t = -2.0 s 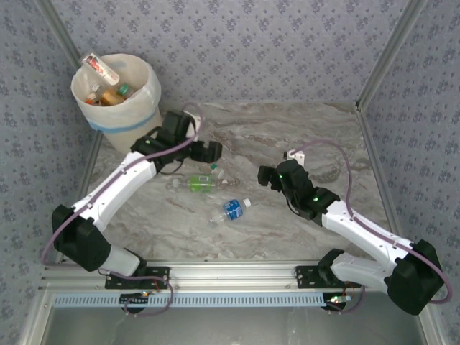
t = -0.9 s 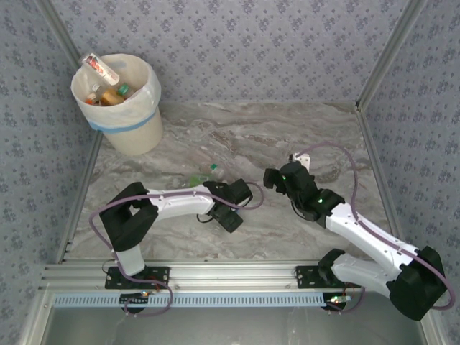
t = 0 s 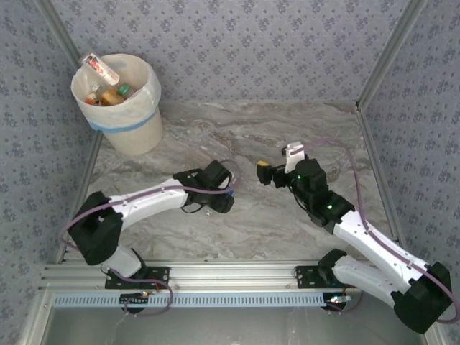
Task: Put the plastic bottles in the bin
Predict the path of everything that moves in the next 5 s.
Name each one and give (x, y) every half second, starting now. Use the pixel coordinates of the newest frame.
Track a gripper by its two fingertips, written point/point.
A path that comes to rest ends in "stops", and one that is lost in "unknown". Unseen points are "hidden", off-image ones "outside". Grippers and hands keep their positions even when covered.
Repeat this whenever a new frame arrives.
blue-label plastic bottle: (222, 197) (191, 151) (149, 97) (127, 71) (116, 63) (127, 78) (127, 88) (125, 91) hidden (125, 91) (125, 91)
robot's left gripper: (215, 196)/(227, 203) (186, 151)/(202, 154) (143, 108)/(161, 104) (103, 61)/(120, 53) (106, 58)/(119, 48) (110, 74)/(129, 58) (108, 65)/(132, 53) (145, 72)/(172, 67) (162, 123)/(185, 112) (177, 182)/(196, 164) (193, 193)/(207, 174)
robot's right gripper: (261, 162)/(287, 155) (275, 149)/(298, 148) (237, 168)/(257, 154) (228, 170)/(247, 154) (228, 172)/(248, 156) (229, 174)/(249, 157) (230, 173)/(251, 156) (232, 170)/(254, 156) (233, 165)/(256, 153) stops

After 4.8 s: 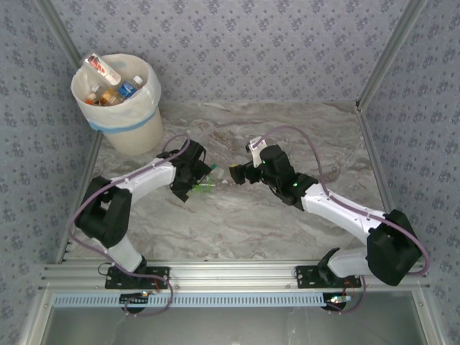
green-label plastic bottle: (196, 183) (194, 185) (191, 183) (179, 172) (163, 157) (143, 133) (111, 90) (101, 86) (91, 81) (95, 86) (99, 92)
robot's left gripper: (189, 194)/(204, 175) (193, 197)/(206, 180) (189, 191)/(202, 182) (186, 187)/(198, 182) (174, 174)/(186, 169) (147, 140)/(159, 134) (105, 97)/(118, 89) (81, 83)/(92, 74) (86, 84)/(94, 74) (83, 89)/(102, 68) (113, 97)/(135, 81)
robot's right gripper: (234, 166)/(257, 155) (234, 166)/(257, 156) (233, 166)/(256, 155) (232, 165)/(255, 154) (230, 162)/(253, 152) (228, 156)/(252, 146) (227, 154)/(252, 144) (228, 154)/(253, 145) (230, 155)/(256, 146) (231, 154)/(257, 146) (230, 163)/(256, 154)

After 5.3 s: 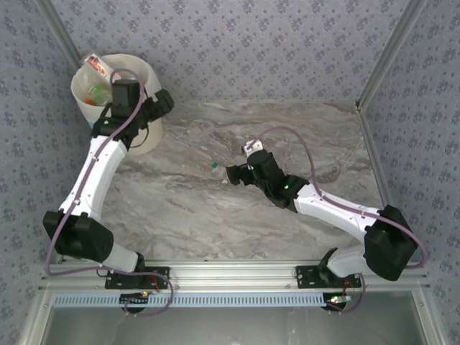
clear bottle with green band: (205, 160) (205, 160) (205, 160) (205, 160) (201, 164) (192, 160) (171, 139) (151, 120) (138, 106) (126, 92) (125, 92)
robot's left gripper: (143, 113)/(166, 99) (171, 131)/(194, 119) (183, 153)/(204, 140) (188, 164)/(205, 150) (193, 165)/(203, 157) (189, 156)/(201, 152) (164, 133)/(176, 128) (118, 86)/(133, 82) (92, 54)/(109, 51) (106, 64)/(130, 64) (106, 60)/(134, 59)
robot's right gripper: (232, 166)/(258, 158) (236, 169)/(261, 162) (243, 167)/(268, 161) (246, 170)/(271, 164) (246, 169)/(271, 164) (244, 170)/(269, 164) (234, 167)/(258, 160) (227, 164)/(251, 155) (225, 167)/(249, 157) stops

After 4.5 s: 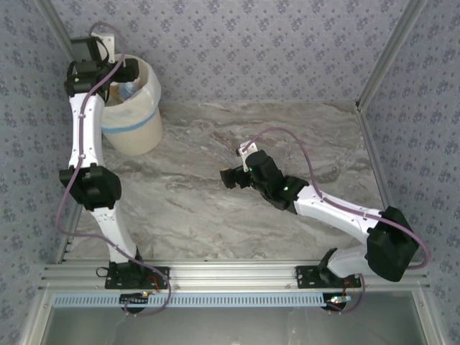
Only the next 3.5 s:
robot's left gripper: (107, 65)/(132, 65) (105, 59)/(134, 58) (97, 88)/(124, 79) (93, 145)/(116, 128) (109, 180)/(132, 168) (119, 170)/(143, 162) (124, 168)/(149, 163) (124, 168)/(148, 163)
robot's right gripper: (225, 170)/(250, 159) (226, 169)/(251, 159) (244, 155)/(271, 148) (288, 145)/(316, 146) (318, 157)/(344, 164) (318, 160)/(344, 167) (316, 167)/(341, 172) (312, 161)/(337, 165)

